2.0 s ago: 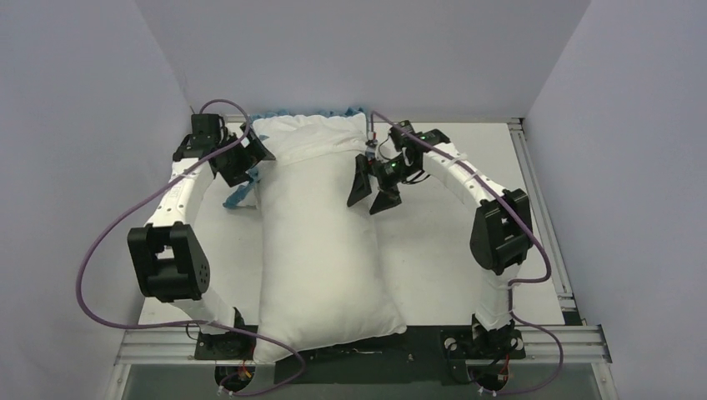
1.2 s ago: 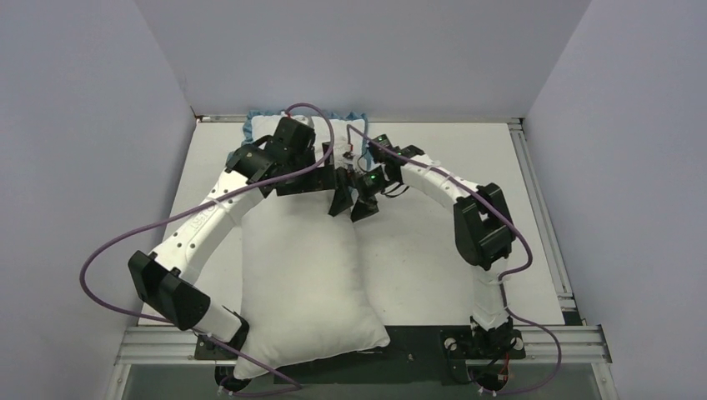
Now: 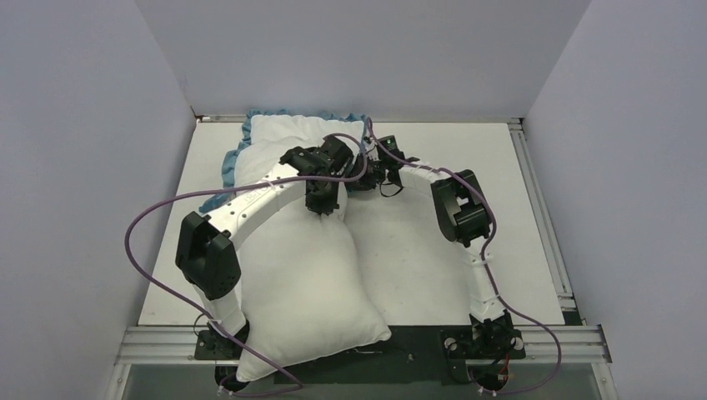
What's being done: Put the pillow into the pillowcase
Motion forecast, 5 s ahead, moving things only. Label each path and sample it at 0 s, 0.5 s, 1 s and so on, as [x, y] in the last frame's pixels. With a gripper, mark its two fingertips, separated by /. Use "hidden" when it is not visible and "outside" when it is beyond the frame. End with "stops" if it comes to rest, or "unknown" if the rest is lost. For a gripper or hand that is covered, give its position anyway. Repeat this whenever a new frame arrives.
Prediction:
blue and white patterned pillowcase: [293, 146] [285, 145] [279, 144] [279, 144] [281, 144] [283, 144] [286, 145] [287, 145] [297, 145] [311, 150] [312, 150]
robot's left gripper: [324, 213]/[326, 214] [309, 194]/[311, 194] [307, 188]/[310, 188] [310, 192]/[312, 192] [310, 193]/[312, 192] [311, 194]/[313, 194] [312, 202]/[314, 202] [311, 204]/[314, 203] [320, 210]/[322, 210] [328, 221]/[330, 221] [332, 225]/[335, 225]
robot's right gripper: [343, 188]/[344, 188] [347, 204]/[349, 204] [354, 194]/[369, 198] [325, 172]/[338, 181] [331, 185]/[332, 186] [351, 216]/[353, 216] [335, 181]/[351, 188] [327, 178]/[328, 179] [342, 190]/[344, 191] [363, 206]/[384, 204] [346, 171]/[366, 168]

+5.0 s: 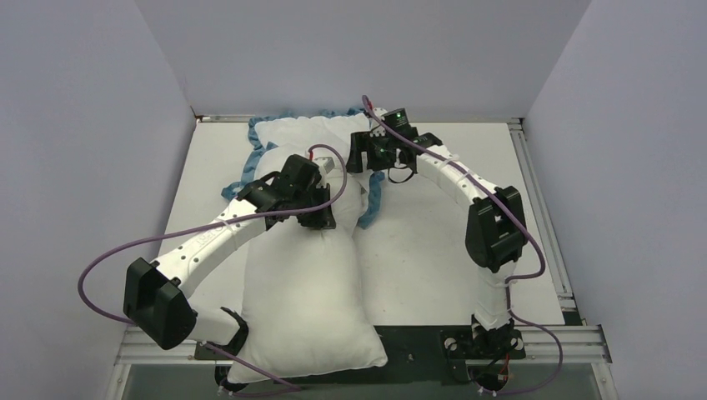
robot's left gripper: [332, 225]/[335, 225] [333, 224]/[335, 225] [333, 224]/[335, 224] [332, 222]/[334, 222] [325, 212]/[328, 212] [327, 212]/[329, 212] [326, 213]/[328, 212] [322, 207]/[324, 207] [322, 207]/[324, 207] [321, 191]/[324, 190] [325, 193]/[327, 192]
robot's right gripper: [346, 170]/[366, 168] [356, 178]/[381, 176] [353, 197]/[378, 192] [366, 186]/[368, 185] [373, 191]/[377, 190] [358, 181]/[376, 176] [353, 176]/[355, 176] [352, 180]/[354, 180] [353, 207]/[355, 206] [354, 233]/[361, 227] [363, 174]/[386, 181]

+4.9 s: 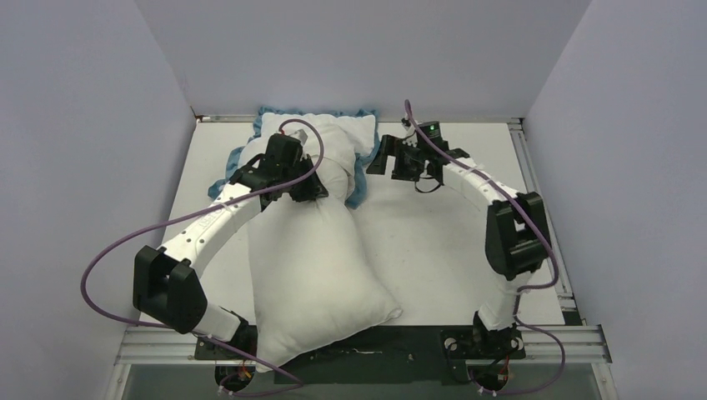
white pillow: [313, 242] [313, 242] [300, 223] [302, 223] [305, 225] [305, 225] [307, 218] [306, 210] [305, 201] [305, 194] [303, 180]
blue and white patterned pillowcase: [310, 146] [309, 146] [314, 136] [314, 137] [305, 139] [305, 139] [320, 134] [344, 146] [376, 175] [403, 198] [399, 174]
robot's left gripper: [325, 193]/[327, 192] [324, 193]/[326, 192] [300, 167]/[302, 166] [305, 168]/[308, 167] [314, 173]/[316, 173] [314, 174]/[316, 173] [314, 171]/[317, 170] [315, 168]/[317, 168] [312, 153]/[314, 152] [325, 143]/[328, 137] [261, 75]/[293, 62]
robot's right gripper: [367, 172]/[391, 177] [347, 181]/[348, 181] [348, 203]/[349, 203] [362, 198]/[375, 199] [338, 166]/[352, 173] [329, 163]/[331, 165] [340, 164]/[341, 164] [336, 158]/[337, 159] [311, 161]/[312, 161] [326, 150]/[329, 152] [357, 119]/[382, 123]

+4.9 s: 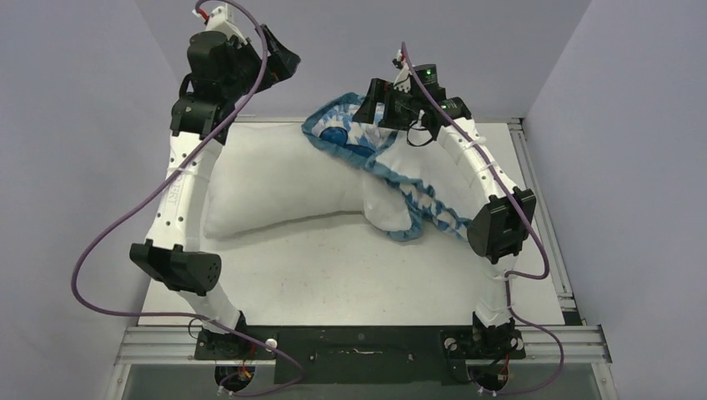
white pillow: [303, 180] [303, 180] [304, 180] [310, 178] [336, 167] [340, 167] [338, 168] [350, 157] [362, 148] stops
blue and white patterned pillowcase: [400, 175] [391, 171] [387, 169] [386, 166] [399, 147] [409, 141] [414, 138] [422, 132] stops
robot's left gripper: [267, 72]/[298, 58] [221, 187]/[245, 164] [226, 191]/[243, 172] [245, 193]/[256, 181] [323, 183]/[329, 177] [278, 201]/[299, 182] [291, 234]/[310, 214] [321, 203]/[322, 201] [327, 175]/[328, 174] stops
robot's right gripper: [353, 120]/[377, 125] [372, 144]/[403, 140] [349, 158]/[379, 145] [356, 164]/[361, 163] [320, 156]/[321, 157] [358, 141]/[361, 142] [373, 172]/[401, 170] [373, 165]/[375, 164] [358, 148]/[373, 147] [412, 168]/[444, 169] [395, 166]/[397, 166]

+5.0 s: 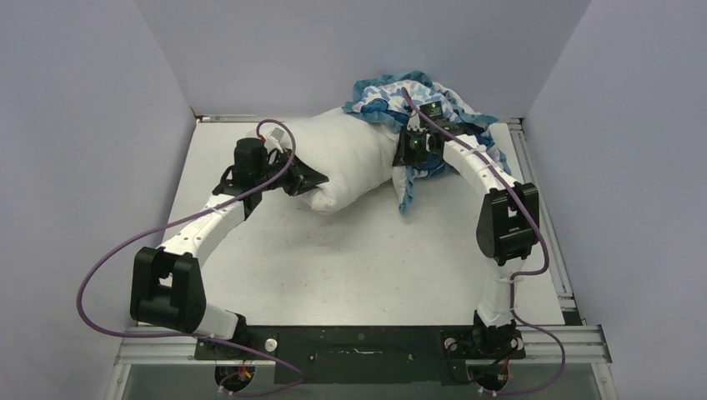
white pillow: [361, 148] [367, 152] [361, 158] [351, 166] [351, 169] [350, 171] [346, 177] [365, 167] [363, 166] [357, 167] [356, 168]
blue and white patterned pillowcase: [425, 128] [427, 145] [421, 148] [414, 141] [417, 141] [420, 140] [417, 147] [407, 130] [387, 128] [370, 130] [368, 130]
robot's left gripper: [327, 180]/[328, 178] [335, 173]/[336, 172] [345, 173]/[347, 172] [346, 211]/[347, 210] [331, 214]/[333, 212] [327, 221]/[329, 219] [274, 221]/[292, 198] [331, 181]/[333, 179] [335, 180]/[336, 178] [329, 194]/[330, 190] [328, 195]/[330, 192]
robot's right gripper: [393, 164]/[395, 164] [355, 159]/[356, 159] [330, 139]/[330, 140] [365, 163]/[392, 161] [359, 123]/[391, 113] [347, 141]/[356, 138] [361, 112]/[364, 111] [310, 133]/[312, 134] [305, 139]/[307, 141] [353, 147]/[382, 146] [384, 168]/[411, 170]

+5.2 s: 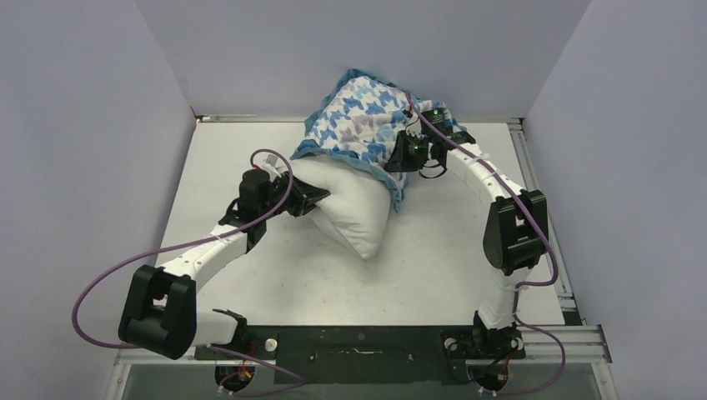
white pillow: [356, 168] [354, 165] [353, 162] [353, 169] [355, 179] [356, 186] [358, 180] [360, 174] stops
blue and white patterned pillowcase: [369, 130] [370, 129] [372, 128] [390, 150] [412, 179] [431, 202] [432, 201] [434, 200] [425, 191] [412, 179] [400, 167]
robot's left gripper: [327, 195]/[328, 192] [318, 183]/[319, 180] [312, 183]/[313, 179] [307, 183]/[309, 180] [294, 168]/[295, 164] [254, 190]/[277, 167] [292, 218]/[312, 202] [249, 178]/[276, 163] [314, 170]/[325, 162] [324, 174]/[326, 173] [323, 180]/[324, 179]
robot's right gripper: [385, 170]/[387, 170] [362, 192]/[363, 192] [368, 180]/[395, 177] [376, 176]/[378, 176] [334, 192]/[336, 191] [346, 183]/[348, 183] [347, 175]/[349, 175] [350, 174]/[352, 175] [339, 166]/[341, 167] [293, 156]/[294, 158] [293, 159]/[294, 162]

